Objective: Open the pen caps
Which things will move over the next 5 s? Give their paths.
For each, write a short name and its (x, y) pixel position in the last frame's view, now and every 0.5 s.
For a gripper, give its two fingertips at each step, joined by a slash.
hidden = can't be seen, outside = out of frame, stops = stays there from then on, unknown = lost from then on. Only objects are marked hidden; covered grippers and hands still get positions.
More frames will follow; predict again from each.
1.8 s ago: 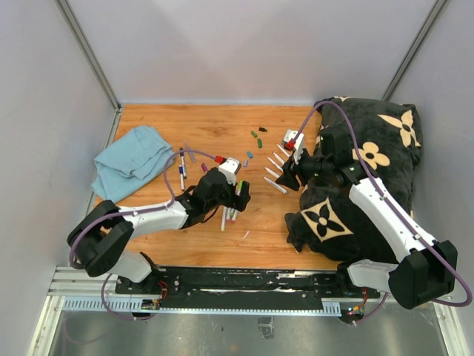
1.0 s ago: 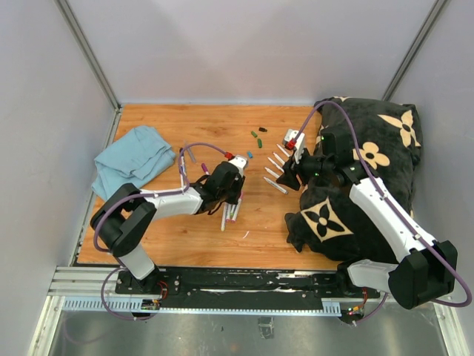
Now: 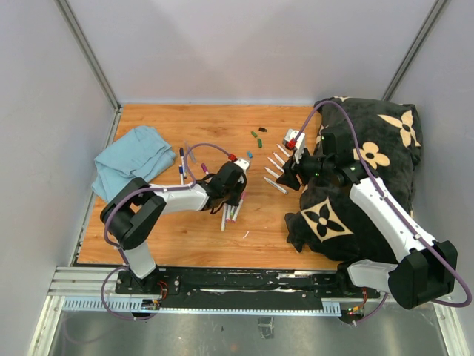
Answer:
white marker with green tip: (236, 199) (236, 199) (235, 195) (233, 189) (233, 184) (232, 183) (231, 182) (234, 181) (241, 183) (250, 183) (251, 182)
lime green pen cap: hidden hidden hidden (237, 172) (236, 170) (233, 167) (230, 165) (231, 164) (239, 167) (247, 166) (248, 167)
robot's left gripper: (235, 195)/(239, 197) (235, 195)/(239, 197) (236, 194)/(238, 195) (237, 185)/(239, 186) (231, 185)/(234, 186) (231, 182)/(233, 182) (230, 180)/(231, 180) (233, 178)/(234, 179) (240, 180)/(241, 181) (250, 180)/(251, 180) (251, 180)/(252, 180)
robot's right gripper: (277, 180)/(283, 168) (277, 180)/(282, 168) (276, 180)/(282, 168) (274, 182)/(279, 170) (269, 186)/(274, 176) (267, 186)/(271, 175) (265, 188)/(269, 178) (260, 191)/(264, 180) (256, 195)/(260, 183) (250, 197)/(253, 187) (249, 193)/(250, 192)

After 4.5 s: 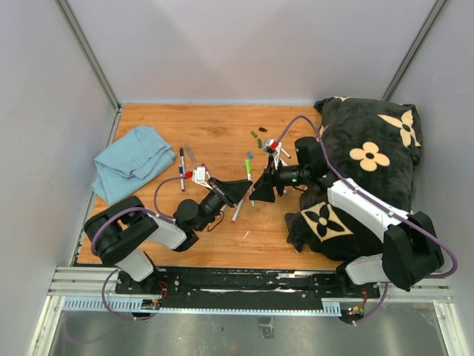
white marker with green tip: (250, 182) (251, 182) (256, 183) (259, 188) (259, 189) (258, 191) (258, 192) (256, 190) (255, 188) (266, 188) (274, 190)
lime green pen cap: (248, 166) (248, 167) (252, 168) (254, 175) (253, 176) (253, 178) (251, 179) (247, 177) (238, 174) (214, 170) (202, 176)
robot's left gripper: (250, 180)/(251, 181) (250, 180)/(252, 180) (233, 177)/(242, 186) (230, 183)/(240, 197) (245, 180)/(251, 190) (254, 177)/(256, 181) (255, 178)/(256, 179) (251, 175)/(251, 176) (240, 167)/(241, 167) (202, 149)/(202, 150) (203, 176)/(205, 176)
robot's right gripper: (249, 197)/(253, 187) (249, 193)/(250, 192) (257, 194)/(257, 192) (260, 199)/(260, 197) (261, 202)/(261, 200) (259, 203)/(259, 202) (259, 206)/(258, 198) (254, 199)/(254, 192) (248, 197)/(248, 195) (258, 195)/(258, 193) (274, 195)/(276, 193)

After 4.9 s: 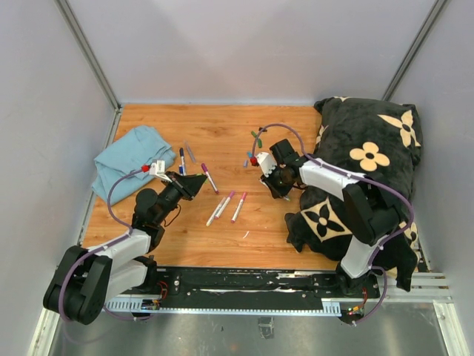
lime green pen cap: (202, 176) (203, 181) (206, 184) (215, 186) (225, 183) hidden hidden (242, 173) stops
robot's left gripper: (203, 175)/(205, 175) (204, 181)/(205, 181) (205, 183)/(207, 183) (217, 183)/(218, 183) (228, 182)/(229, 181) (232, 174)/(234, 173) (240, 170)/(242, 169) (236, 170)/(245, 167) (224, 166)/(236, 165) (211, 184)/(230, 187) (216, 192)/(232, 199)
robot's right gripper: (274, 196)/(275, 194) (275, 196)/(277, 193) (274, 196)/(277, 192) (270, 188)/(275, 181) (269, 186)/(274, 177) stops

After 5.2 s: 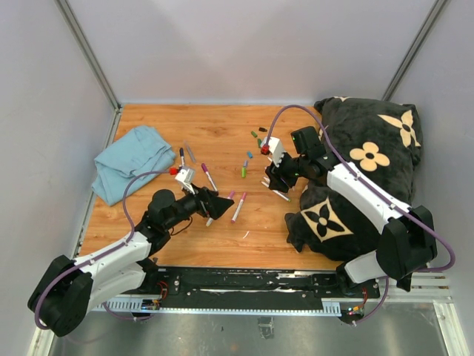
robot's left gripper: (218, 194)/(233, 201) (223, 204)/(238, 211) (228, 209)/(246, 218) (234, 207)/(244, 211) (237, 203)/(246, 207) (236, 205)/(244, 209) (236, 206)/(244, 209) (240, 207)/(243, 208) stops

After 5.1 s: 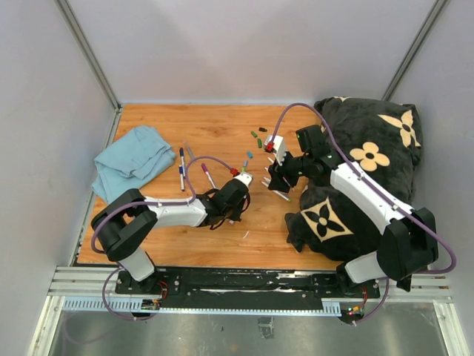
white marker with pink cap: (238, 208) (239, 202) (240, 194) (242, 184) (248, 184) (249, 183) (250, 184) (253, 185) (255, 189) stops
robot's left gripper: (238, 209)/(241, 210) (241, 201)/(243, 202) (239, 193)/(241, 193) (241, 182)/(242, 183) (249, 185)/(250, 185) (248, 182)/(250, 183) (248, 182)/(251, 183) (224, 177)/(233, 190) (227, 189)/(239, 203) (229, 194)/(236, 206) (228, 192)/(235, 205)
robot's right gripper: (269, 187)/(273, 177) (266, 190)/(270, 180) (265, 189)/(270, 176) (260, 193)/(264, 181) (248, 196)/(252, 188) (244, 201)/(247, 194) (246, 197)/(246, 195) (253, 200)/(253, 198) (257, 204)/(257, 201) stops

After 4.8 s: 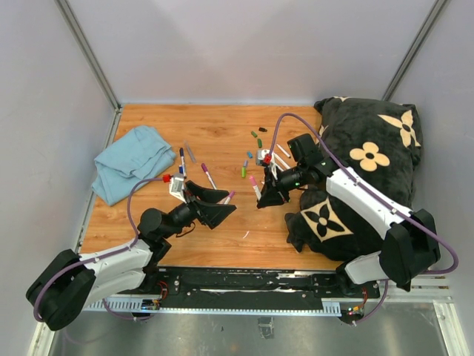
robot's left gripper: (228, 193)/(235, 205) (228, 192)/(234, 206) (230, 193)/(236, 206) (230, 191)/(236, 205) (232, 190)/(237, 203) (235, 187)/(241, 200) (239, 184)/(245, 194) (249, 182)/(255, 189) (255, 176)/(257, 179) (256, 178)/(257, 179) (252, 179)/(252, 180)

